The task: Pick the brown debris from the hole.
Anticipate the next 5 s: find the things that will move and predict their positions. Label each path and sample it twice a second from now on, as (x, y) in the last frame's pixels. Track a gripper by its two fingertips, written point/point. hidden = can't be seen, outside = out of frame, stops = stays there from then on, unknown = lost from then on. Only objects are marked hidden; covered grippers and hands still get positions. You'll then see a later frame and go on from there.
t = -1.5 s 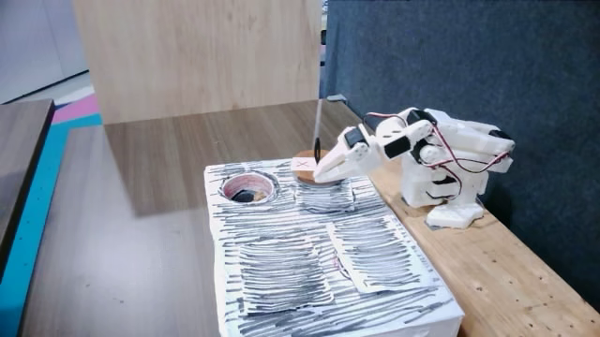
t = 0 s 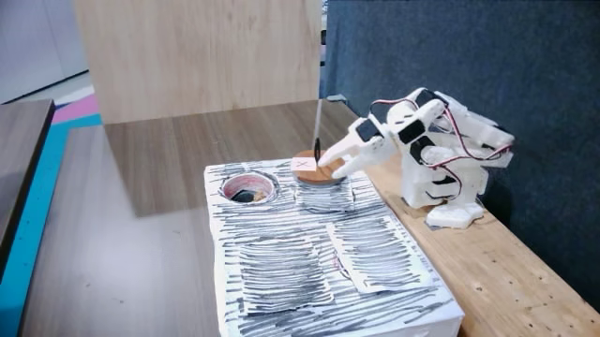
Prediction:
brown debris: (260, 198) (260, 198) (260, 198) (260, 198) (260, 198) (257, 198) (250, 197) (256, 196) (252, 181) (247, 167) (265, 183)
gripper: (329, 176)/(322, 169) (295, 145)/(283, 138) (267, 147)/(252, 142) (269, 178)/(255, 176) (255, 185)/(240, 182) (260, 201)/(246, 200) (262, 207)/(247, 206) (262, 205)/(261, 205) (257, 199)/(256, 199) (252, 156)/(251, 156) (265, 185)/(264, 185)

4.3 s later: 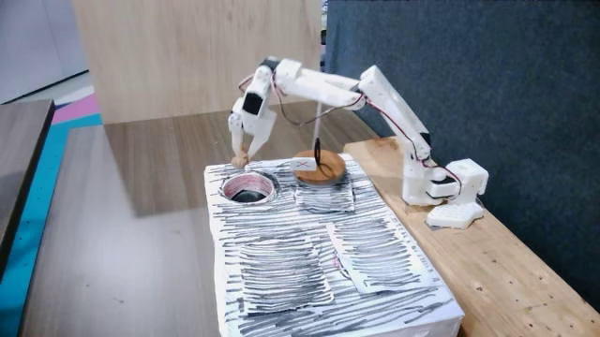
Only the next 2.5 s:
brown debris: (240, 160) (258, 176) (270, 191) (254, 205) (252, 212) (282, 206)
gripper: (240, 160)/(239, 160) (265, 176)/(264, 176) (266, 193)/(265, 193) (268, 202)/(262, 203) (268, 203)/(252, 206) (271, 210)/(255, 215)

